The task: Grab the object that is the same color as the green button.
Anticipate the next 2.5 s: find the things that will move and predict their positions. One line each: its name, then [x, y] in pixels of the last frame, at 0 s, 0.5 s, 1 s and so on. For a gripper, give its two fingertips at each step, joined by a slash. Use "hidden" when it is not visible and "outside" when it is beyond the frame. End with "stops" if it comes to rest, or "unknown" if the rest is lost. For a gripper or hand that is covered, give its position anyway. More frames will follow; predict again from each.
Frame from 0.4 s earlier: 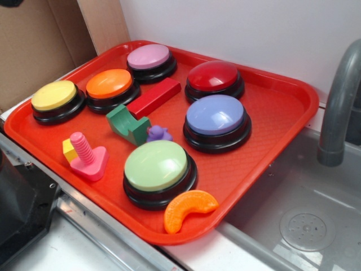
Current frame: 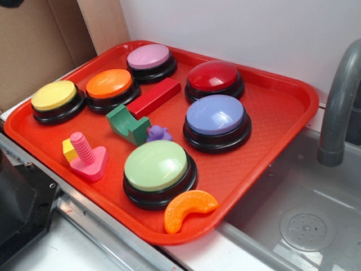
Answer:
robot's right gripper: outside/[18, 5] [29, 39]/[61, 44] [65, 83]/[101, 83] [89, 107]/[125, 104] [106, 120]/[137, 117] [115, 124]/[133, 122]

